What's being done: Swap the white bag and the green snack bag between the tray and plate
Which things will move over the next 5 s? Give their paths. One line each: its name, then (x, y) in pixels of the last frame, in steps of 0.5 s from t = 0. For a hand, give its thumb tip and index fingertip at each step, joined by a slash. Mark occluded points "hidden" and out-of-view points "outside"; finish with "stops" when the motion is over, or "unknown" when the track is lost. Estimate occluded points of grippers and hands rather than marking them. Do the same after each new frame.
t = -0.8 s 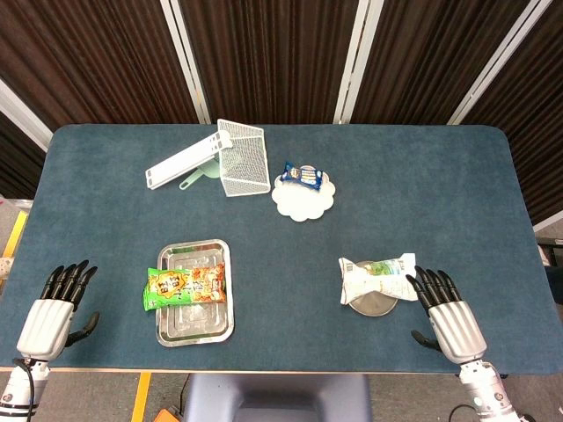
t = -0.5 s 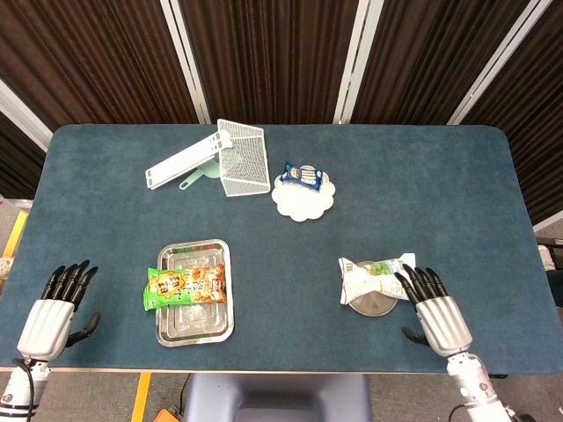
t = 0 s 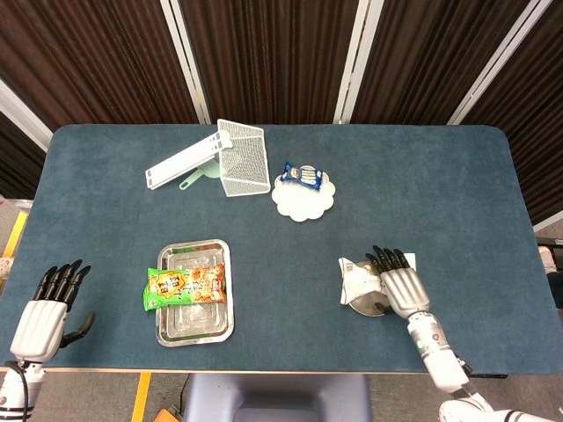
white snack bag: (378, 279) (347, 265) (309, 246) (286, 237) stops
green snack bag: (185, 287) (185, 287) (185, 287) (185, 287) (185, 287) (185, 287) (184, 287) (204, 292) (261, 297) (293, 299) (293, 299)
left hand: (92, 315)/(89, 267) (90, 314)/(87, 268) (87, 313)/(83, 267) (96, 316)/(94, 269) (149, 313)/(158, 272) (188, 310)/(200, 269) (187, 299)/(196, 268) (204, 298)/(213, 270) (259, 305)/(273, 275) (281, 307)/(298, 271) (261, 297)/(276, 253)
right hand: (376, 305)/(366, 255) (347, 283)/(338, 242) (310, 259)/(301, 227) (298, 267)/(285, 221) (373, 310)/(368, 252) (414, 332)/(413, 269) (412, 335)/(409, 273) (410, 337)/(406, 274) (418, 331)/(416, 266) (421, 327)/(420, 262) (416, 329)/(414, 265)

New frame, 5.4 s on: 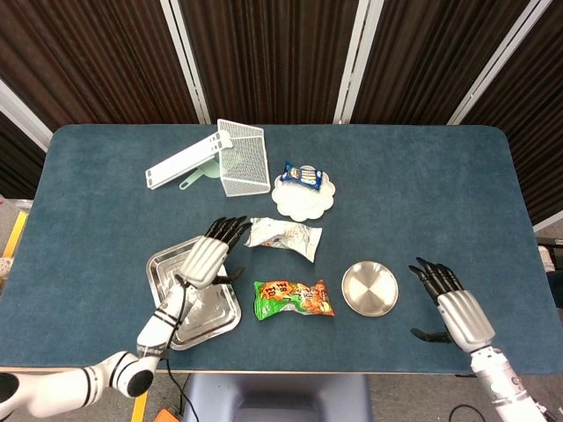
white snack bag: (284, 237) (284, 237) (288, 236) (247, 244) (195, 270) (192, 285) stops
green snack bag: (293, 299) (293, 299) (293, 299) (293, 299) (293, 299) (293, 299) (293, 299) (292, 298) (313, 282) (351, 269) (363, 286)
left hand: (242, 269)/(251, 224) (272, 256)/(286, 216) (279, 243)/(281, 222) (233, 253)/(234, 232) (183, 284)/(184, 256) (167, 309)/(172, 264) (112, 326)/(111, 277) (85, 319)/(77, 271) (84, 320)/(76, 272) (89, 322)/(82, 275) (91, 322)/(84, 275)
right hand: (412, 331)/(410, 267) (419, 323)/(420, 258) (419, 324)/(419, 259) (417, 330)/(416, 265) (411, 335)/(407, 272) (401, 337)/(394, 275) (360, 333)/(346, 276) (300, 314)/(287, 273) (316, 297)/(309, 266) (354, 286)/(345, 249) (364, 299)/(349, 251)

